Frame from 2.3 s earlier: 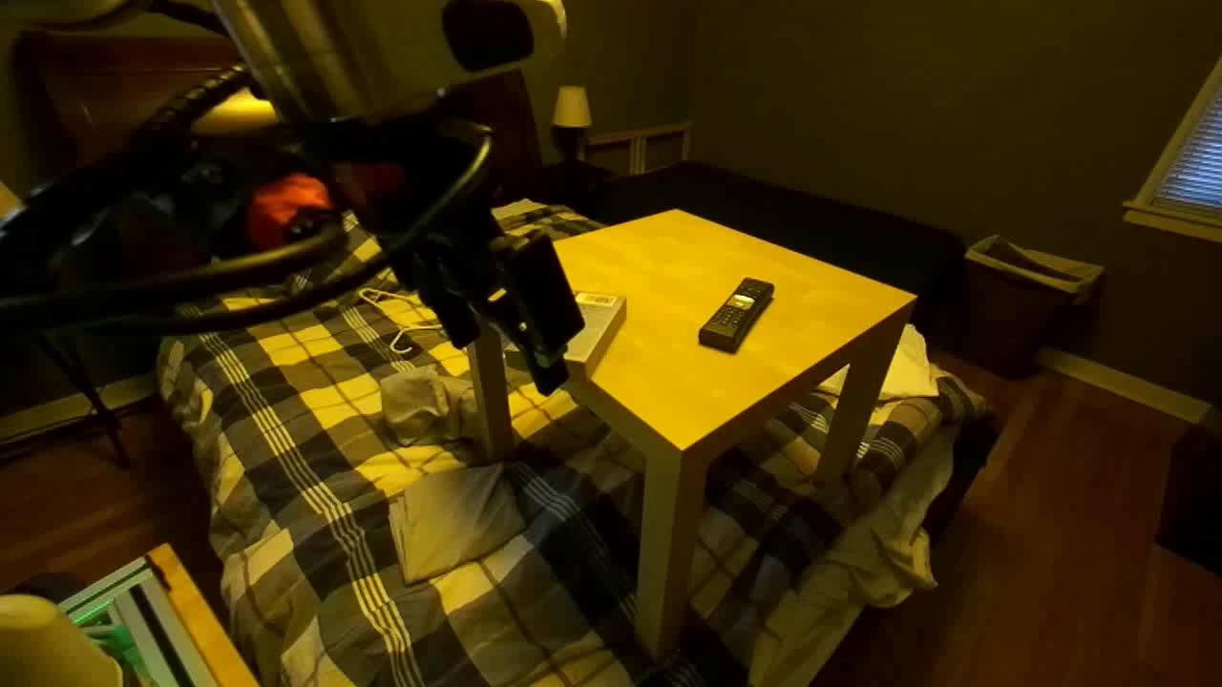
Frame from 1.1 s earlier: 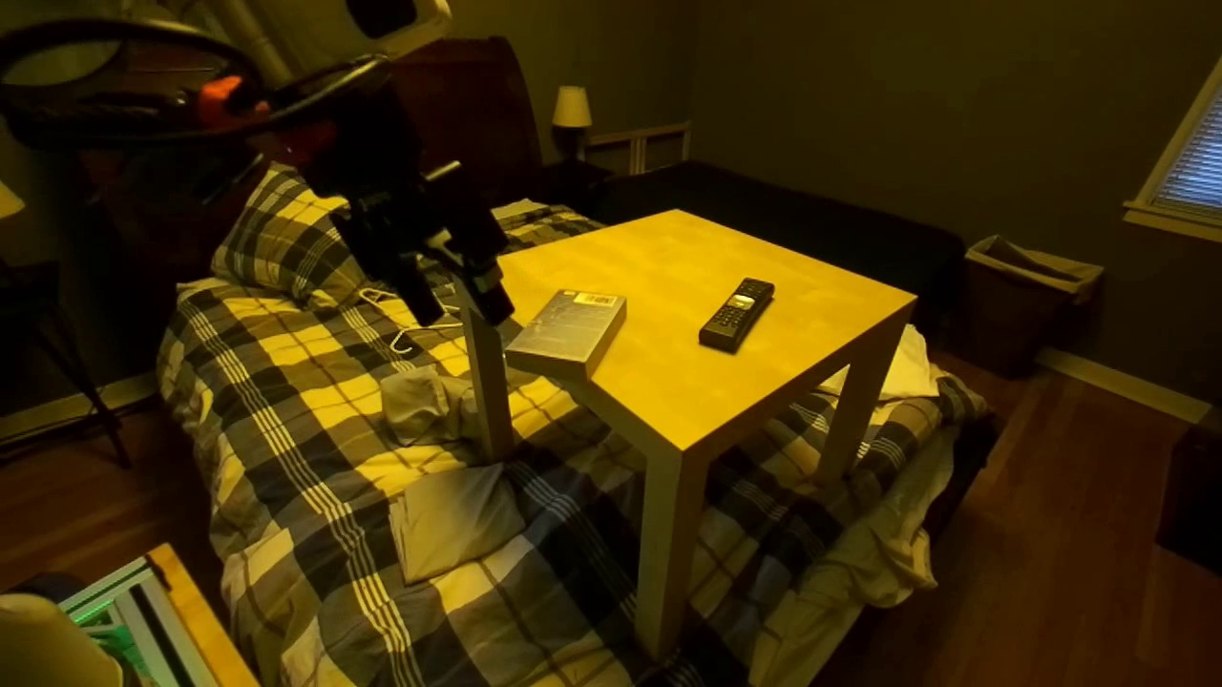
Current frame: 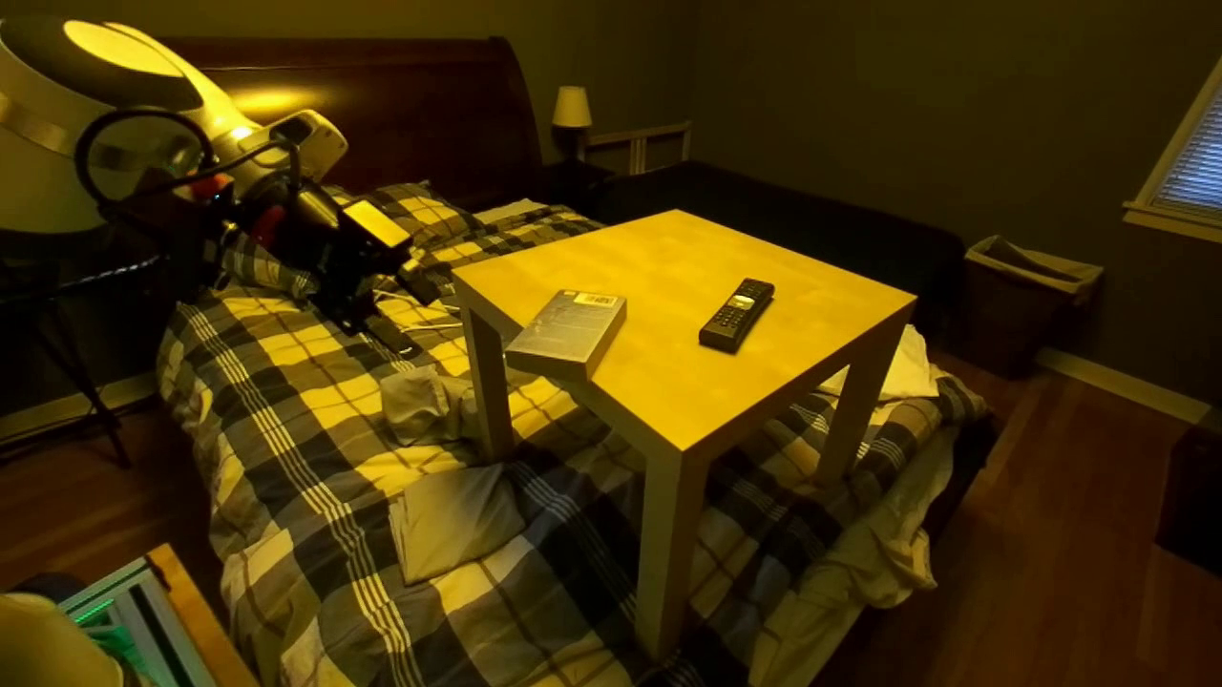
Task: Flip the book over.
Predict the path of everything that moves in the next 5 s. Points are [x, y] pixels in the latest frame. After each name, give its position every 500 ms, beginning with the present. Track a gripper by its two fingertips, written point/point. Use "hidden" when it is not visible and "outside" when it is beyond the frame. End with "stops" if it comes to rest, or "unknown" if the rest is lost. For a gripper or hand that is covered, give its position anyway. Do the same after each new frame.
gripper: [437, 300]/[408, 345] [419, 344]/[400, 384] [419, 342]/[400, 381] [425, 334]/[407, 374] [444, 329]/[431, 368] [461, 321]/[457, 362] [470, 320]/[472, 363] [495, 315]/[501, 361] [514, 317]/[522, 362] [528, 318]/[537, 361] [534, 324]/[539, 345]

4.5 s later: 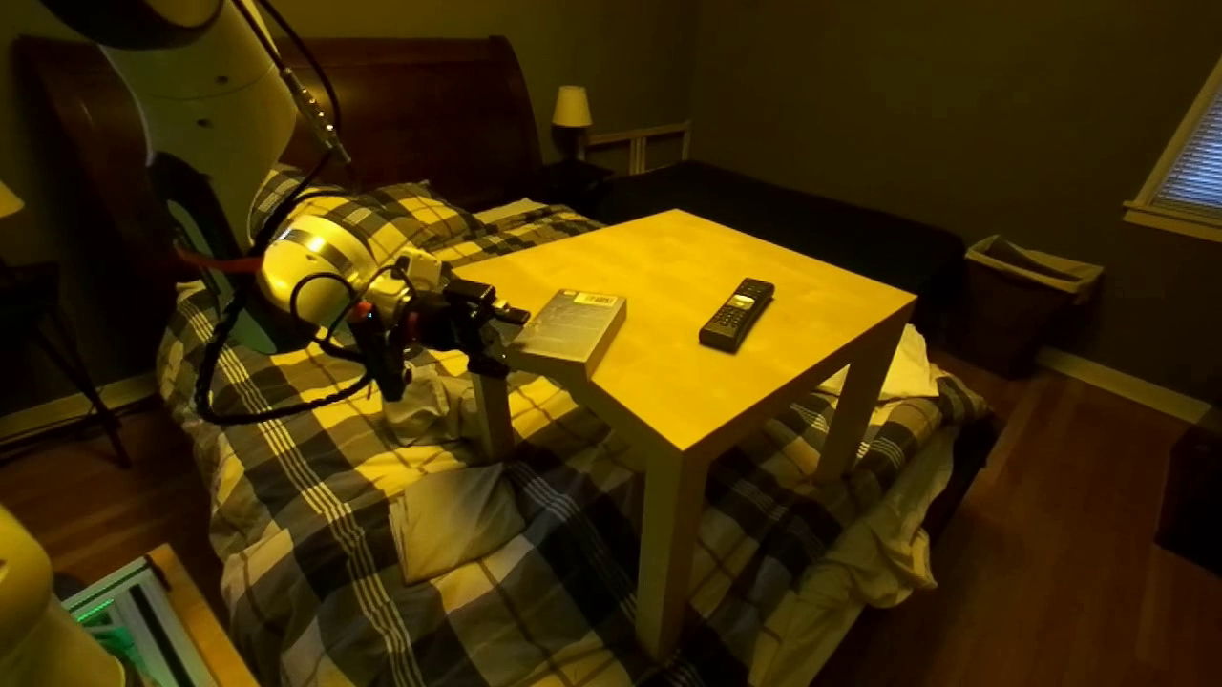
paperback book: [567, 332] [567, 320] [556, 295] [545, 264] [543, 239] [547, 246] [548, 252] [548, 249] [548, 245] [542, 240] [533, 234]
gripper: [528, 317]/[537, 360] [534, 324]/[539, 344] [526, 309]/[530, 328] [511, 261]/[513, 282] [513, 219]/[509, 240] [525, 226]/[515, 244] [528, 231]/[515, 245] [543, 231]/[529, 237] [531, 241]/[518, 240] [515, 235]/[504, 228] [507, 235]/[497, 227]

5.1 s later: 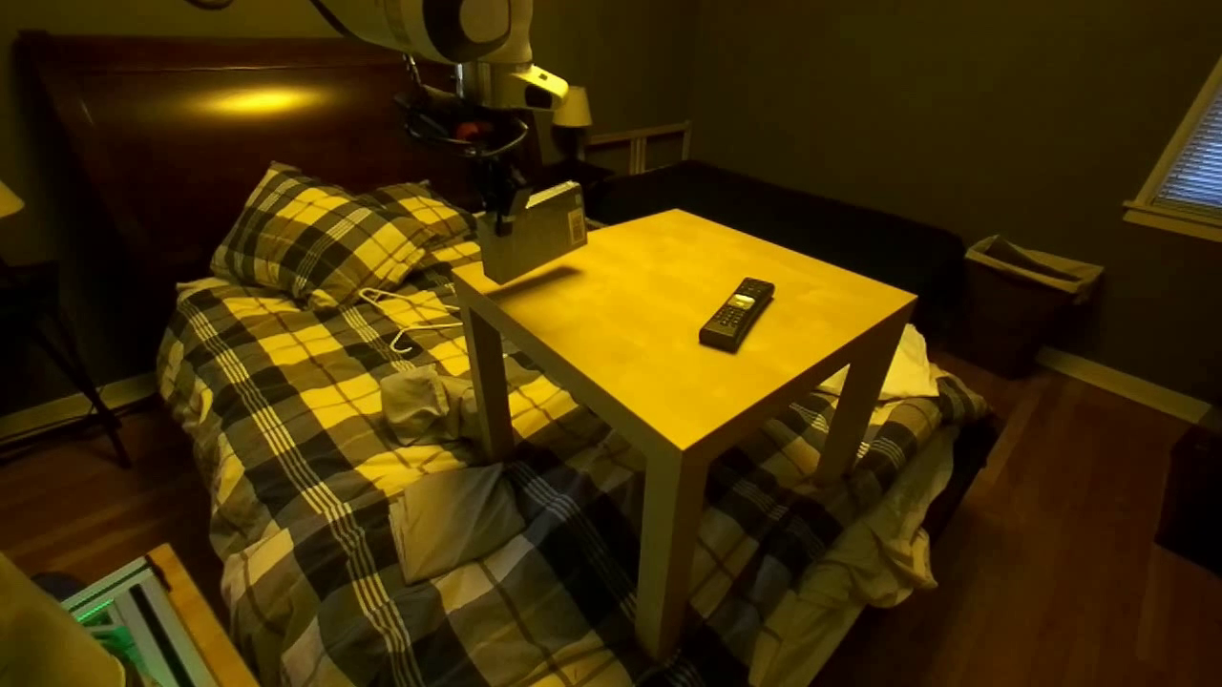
paperback book: [531, 233] [551, 213] [592, 197] [613, 198] [621, 219] [626, 239] stops
gripper: [507, 235]/[497, 227] [524, 214]/[516, 203] [567, 198]/[563, 183] [589, 199]/[588, 183] [603, 223]/[602, 207] [602, 240]/[599, 225] [607, 245]/[600, 221] [617, 255]/[602, 216] [658, 220]/[632, 182] [672, 152]/[633, 134] [629, 144]/[584, 141]

